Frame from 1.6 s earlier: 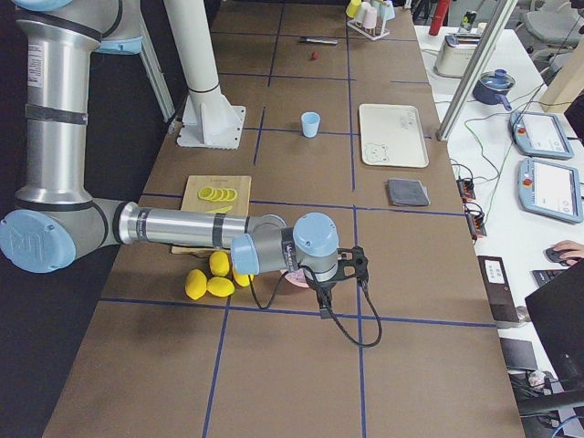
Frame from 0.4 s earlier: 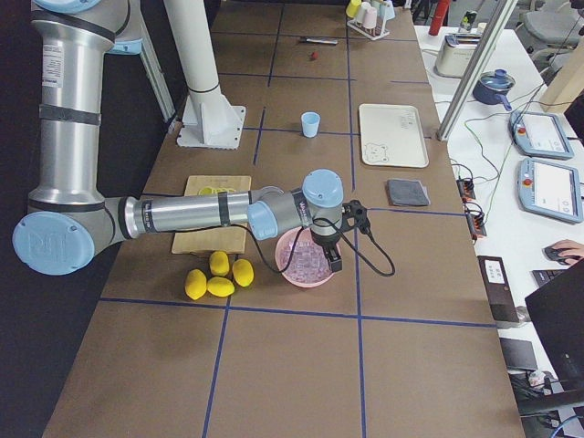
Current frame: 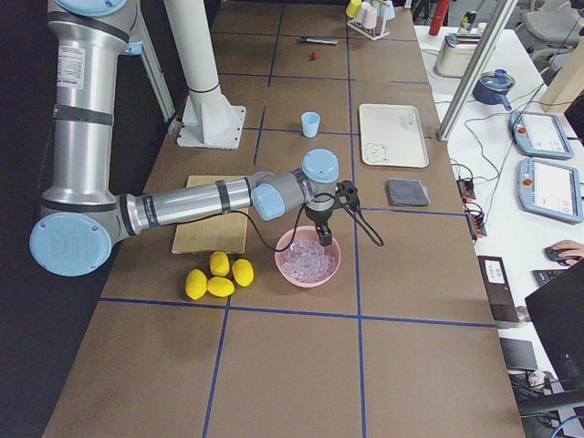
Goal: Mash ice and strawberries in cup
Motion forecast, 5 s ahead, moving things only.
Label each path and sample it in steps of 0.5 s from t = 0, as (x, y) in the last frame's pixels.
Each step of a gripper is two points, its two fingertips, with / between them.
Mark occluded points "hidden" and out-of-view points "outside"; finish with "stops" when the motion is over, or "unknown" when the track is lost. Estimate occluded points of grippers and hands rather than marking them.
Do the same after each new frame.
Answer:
clear ice cube: (312, 255) (312, 255) (312, 255) (312, 255) (312, 255) (312, 255) (312, 254) (312, 252) (322, 227) (334, 196) (332, 170)
robot's right gripper: (314, 219)/(323, 244) (307, 221)/(316, 243) (298, 232)/(307, 253) (297, 239)/(304, 259) (300, 236)/(308, 255) (301, 241)/(307, 259) (304, 242)/(310, 257) (304, 246)/(308, 255) (313, 233)/(316, 240) (329, 191)/(331, 198) (331, 151)/(333, 158)

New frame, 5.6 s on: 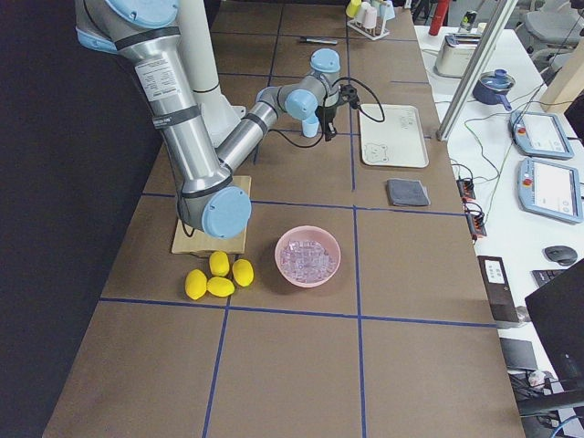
clear ice cube: (330, 138) (321, 125) (314, 117) (309, 112) hidden hidden hidden hidden hidden hidden hidden
robot's right gripper: (325, 135)/(328, 140) (319, 123)/(321, 129) (309, 110)/(311, 114) (308, 108)/(309, 112) (309, 114)/(310, 117) (308, 112)/(310, 121) (314, 105)/(317, 119) (328, 122)/(335, 136) (334, 138)/(343, 154) (332, 165)/(341, 186) (318, 204)/(328, 226)

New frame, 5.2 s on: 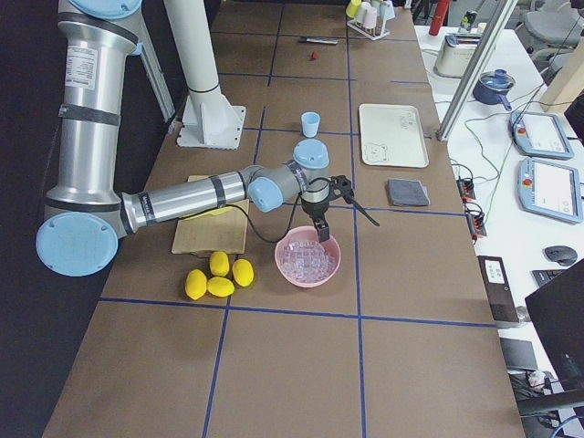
clear ice cube: (308, 267) (308, 267) (308, 267) (308, 267) (307, 266) (307, 261) (310, 220) (315, 171) (319, 123) (315, 105) (312, 111)
robot's right gripper: (314, 217)/(323, 239) (305, 244)/(313, 265) (304, 251)/(310, 270) (303, 255)/(308, 271) (299, 257)/(304, 270) (301, 258)/(303, 264) (322, 223)/(324, 229) (330, 164)/(331, 169) (320, 118)/(320, 122) (315, 103)/(315, 107) (313, 104)/(313, 112)

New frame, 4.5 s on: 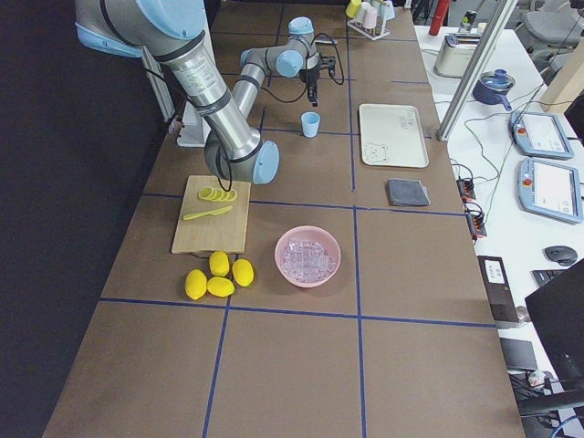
clear ice cube: (323, 269) (323, 269) (323, 269) (323, 269) (323, 269) (323, 269) (323, 269) (323, 269) (323, 269) (323, 267) (323, 255)
robot's right gripper: (315, 103)/(315, 107) (313, 105)/(313, 111) (315, 99)/(315, 113) (332, 124)/(335, 141) (330, 167)/(339, 187) (315, 218)/(325, 240) (310, 249)/(320, 270) (312, 254)/(319, 271) (315, 254)/(321, 270) (315, 258)/(320, 271) (316, 253)/(319, 261)

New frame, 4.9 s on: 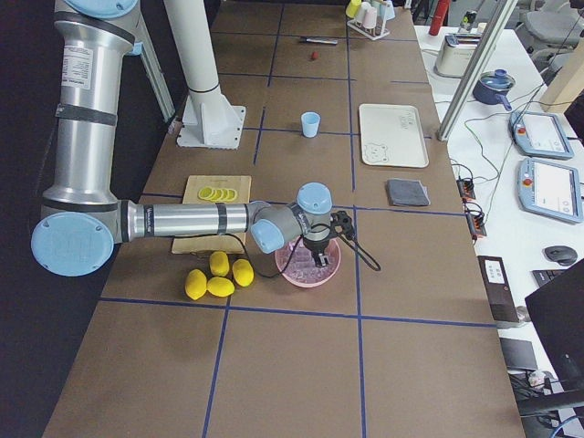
clear ice cube: (322, 265) (326, 225) (329, 185) (326, 147) (317, 120) hidden hidden hidden hidden hidden hidden
robot's right gripper: (316, 257)/(319, 264) (324, 227)/(327, 234) (333, 184)/(335, 190) (323, 140)/(324, 145) (316, 115)/(316, 119) (314, 114)/(314, 118) (310, 111)/(310, 121) (324, 109)/(325, 123) (349, 128)/(354, 144) (342, 178)/(353, 198) (314, 230)/(325, 255)

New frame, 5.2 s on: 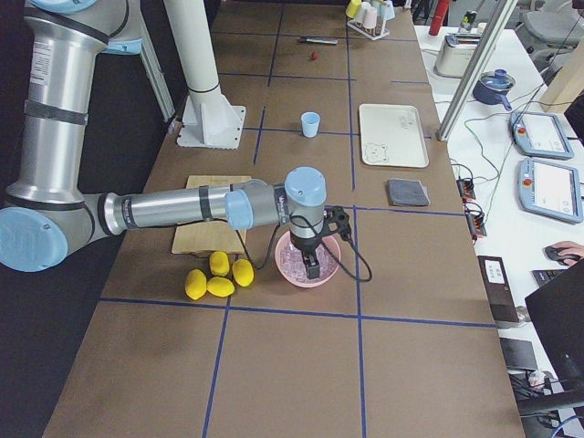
red strawberry: (314, 56) (314, 56) (314, 56) (314, 56) (314, 56) (314, 56) (314, 56) (316, 58) (321, 64) (325, 71) (318, 87)
robot's left gripper: outside outside (330, 10)/(325, 17) (320, 35)/(318, 42) (315, 48)/(313, 56) (315, 52)/(312, 60) (314, 57)/(313, 60) (316, 57)/(315, 60) (326, 58)/(325, 62) (322, 74)/(323, 78) (310, 102)/(311, 106)
robot's right gripper: (303, 247)/(312, 274) (292, 265)/(294, 298) (290, 267)/(290, 300) stops

